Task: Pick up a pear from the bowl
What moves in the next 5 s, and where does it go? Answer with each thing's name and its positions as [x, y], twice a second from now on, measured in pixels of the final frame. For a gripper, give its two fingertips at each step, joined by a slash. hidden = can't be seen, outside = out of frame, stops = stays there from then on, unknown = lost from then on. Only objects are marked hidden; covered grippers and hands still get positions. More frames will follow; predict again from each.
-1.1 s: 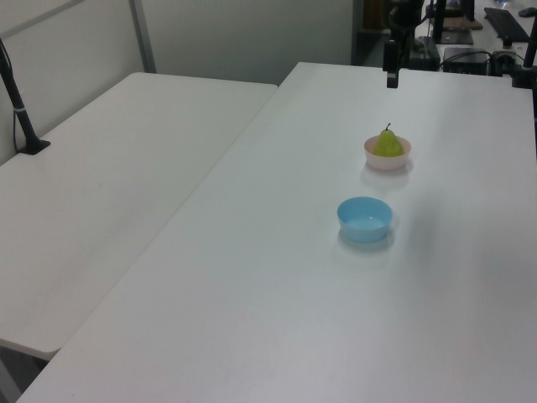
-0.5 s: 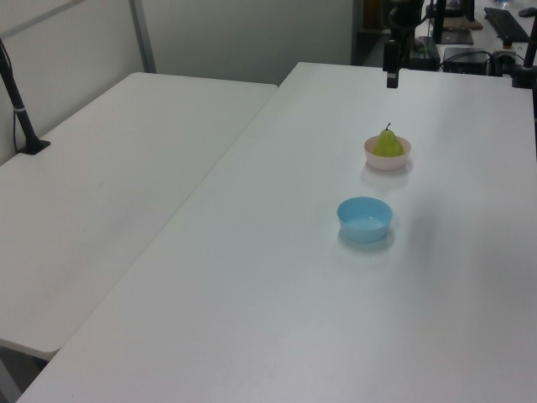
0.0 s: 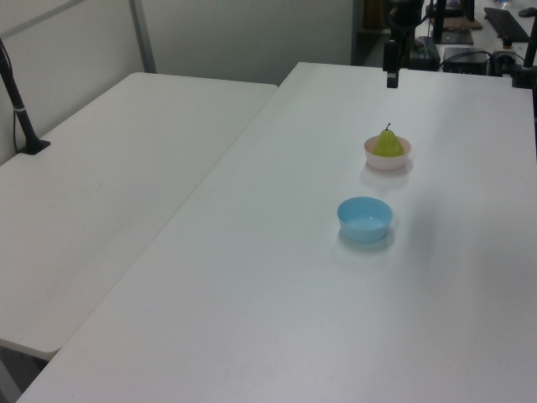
green pear: [388, 146] [388, 146] [388, 146] [388, 146] [388, 146] [388, 146] [388, 146] [391, 131] [394, 111] [399, 103] [397, 113]
gripper: [403, 68]/[392, 87] [400, 71]/[391, 90] [395, 84]/[389, 103] [397, 102]/[392, 119] [395, 120]/[391, 138] [392, 136]/[389, 151] [391, 139]/[389, 151] [394, 123]/[392, 135] [400, 100]/[397, 111] [403, 95]/[399, 106] [402, 105]/[397, 116]

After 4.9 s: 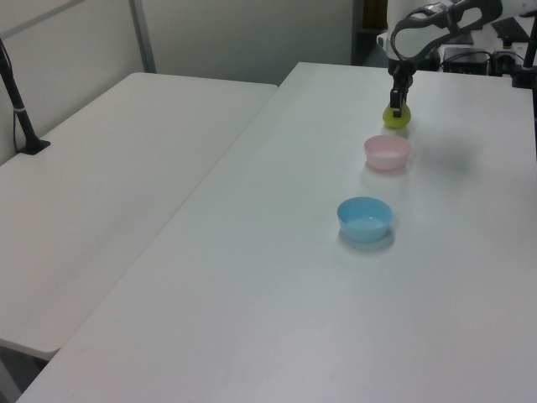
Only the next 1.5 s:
gripper: [402, 106]/[398, 116] [401, 95]/[394, 111] [380, 82]/[372, 100] [382, 75]/[370, 94]

